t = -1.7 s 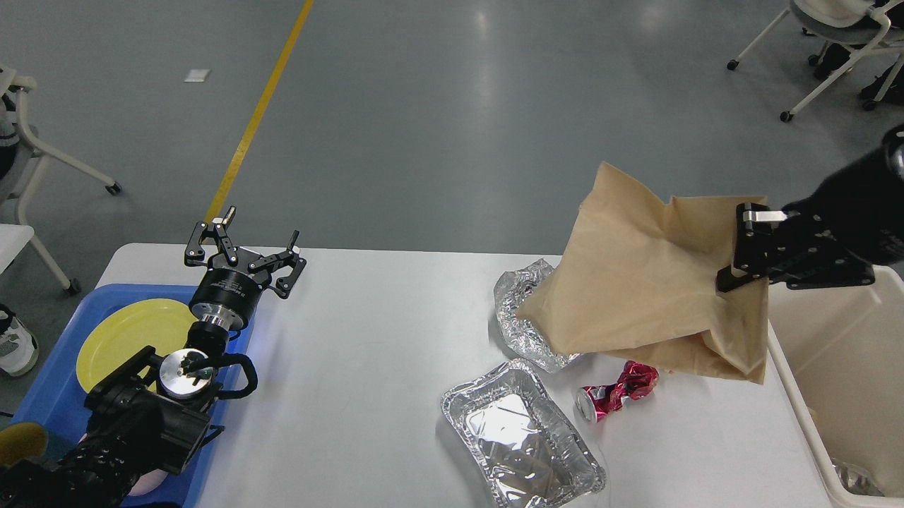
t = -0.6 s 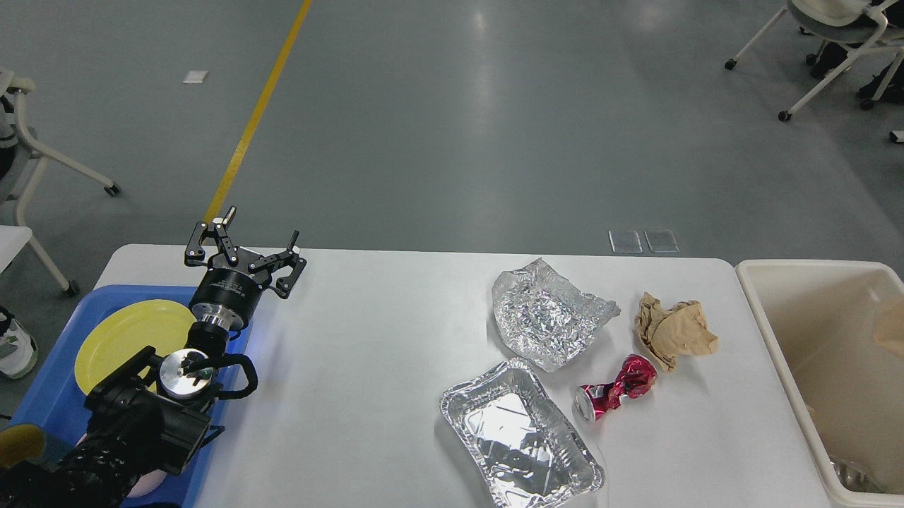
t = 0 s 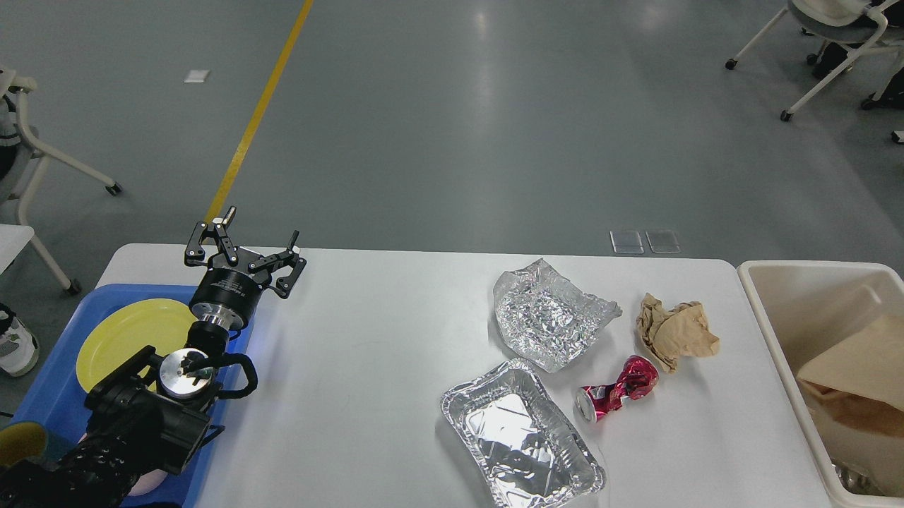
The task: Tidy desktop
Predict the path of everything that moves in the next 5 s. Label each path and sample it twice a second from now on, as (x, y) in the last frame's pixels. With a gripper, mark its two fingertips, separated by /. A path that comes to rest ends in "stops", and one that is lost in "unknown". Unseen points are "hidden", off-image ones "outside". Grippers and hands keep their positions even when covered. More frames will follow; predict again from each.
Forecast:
brown paper bag: (867, 378) (866, 404) (865, 430) (864, 445) stops
crushed red can: (617, 389) (617, 389) (617, 389) (617, 389) (617, 389) (616, 389) (616, 385) (656, 381) (679, 359) (704, 318) (831, 364)
robot's right gripper: outside (893, 350)/outside (742, 294)/(800, 327) (613, 340)/(677, 350) (606, 337)/(659, 357) (603, 360)/(652, 384) (600, 364)/(629, 379) (617, 381)/(617, 381) (684, 362)/(684, 362) (674, 301)/(674, 301) (848, 348)/(855, 350)

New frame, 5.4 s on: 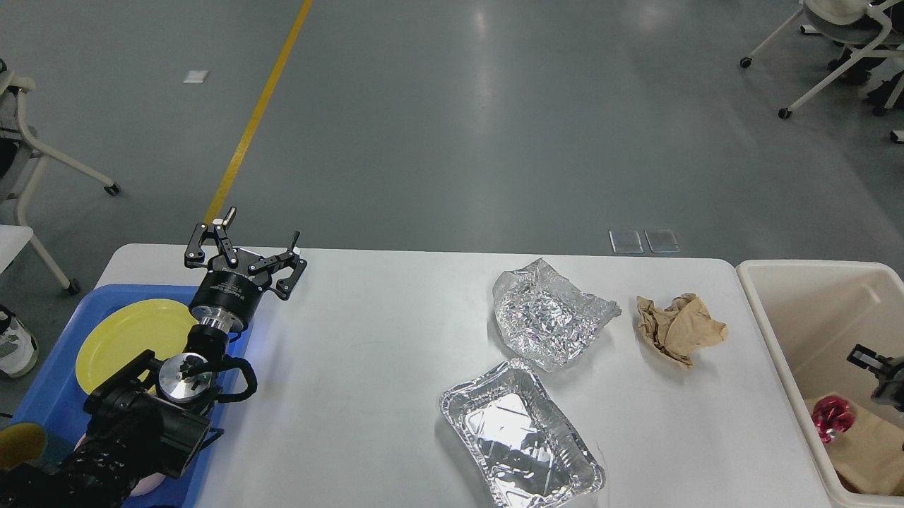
crushed red can: (831, 419) (814, 417) (811, 412) (811, 412) (811, 412) hidden (811, 412) stops
crumpled brown paper: (679, 329) (679, 329) (679, 329) (679, 329) (679, 329) (677, 328) (684, 329) (668, 286) (645, 289) (850, 324) (868, 367)
robot's right gripper: (864, 356)/outside (784, 265)/(842, 297) (583, 333)/(641, 345) (626, 305)/(677, 326) (666, 321)/(718, 346) (672, 324)/(689, 334) (678, 334)/(678, 334) (684, 284)/(684, 284) (613, 302)/(613, 302) (842, 318)/(842, 318) (849, 325)/outside

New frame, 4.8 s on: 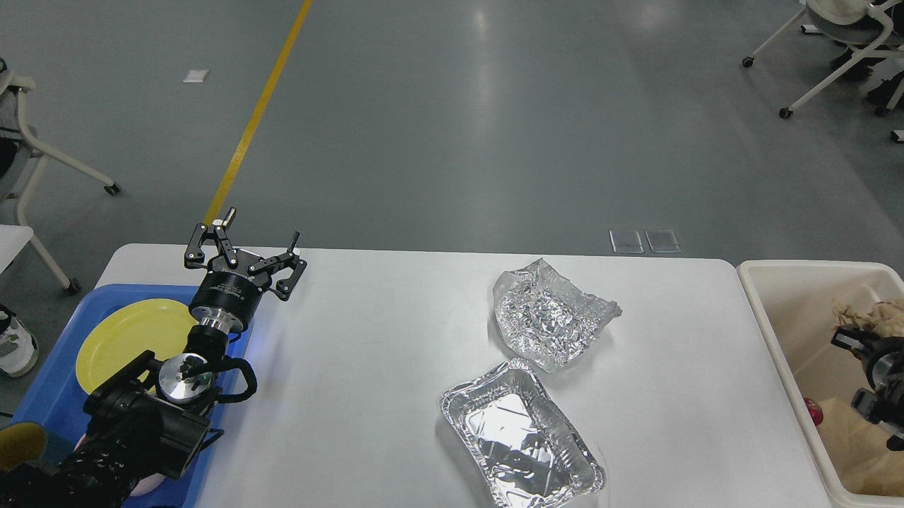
crumpled brown paper: (870, 327) (863, 434) (862, 463) stops
crumpled aluminium foil: (551, 315) (551, 315) (551, 315) (551, 315) (551, 315) (553, 318) (556, 319) (551, 256) (630, 239) (780, 295) (833, 368)
robot's right gripper: (850, 324)/outside (842, 300)/outside (672, 221)/(724, 248) (579, 308)/(633, 327) (575, 322)/(622, 344) (582, 345)/(582, 345) (590, 348)/(590, 348) (630, 291)/(630, 291) (601, 255)/(601, 255) (868, 332)/(868, 332) outside

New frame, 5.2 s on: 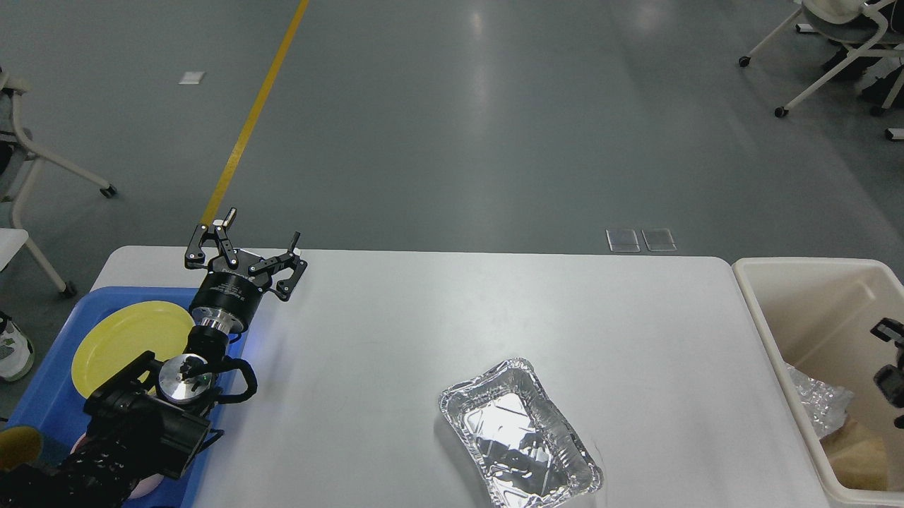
aluminium foil tray: (523, 436) (523, 436) (523, 436) (523, 436) (523, 436) (509, 437) (488, 439) (515, 352) (548, 244) (663, 273) (772, 341)
robot's right gripper: outside (720, 240)/(775, 267) (621, 333)/(677, 353) (651, 455)/(709, 484) (556, 491)/outside (530, 485)/outside (532, 493)/(532, 493) (566, 454)/(566, 454) (610, 271)/(610, 271) (800, 301)/(800, 301) outside

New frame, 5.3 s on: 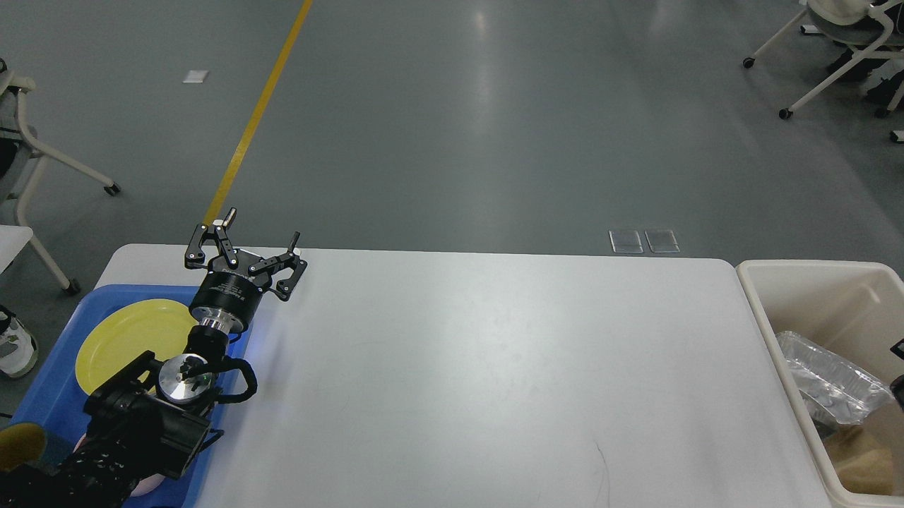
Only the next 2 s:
robot's right gripper: outside (849, 258)/(897, 303) (620, 295)/(675, 320) (634, 183)/(636, 235) (703, 172)/(662, 214)

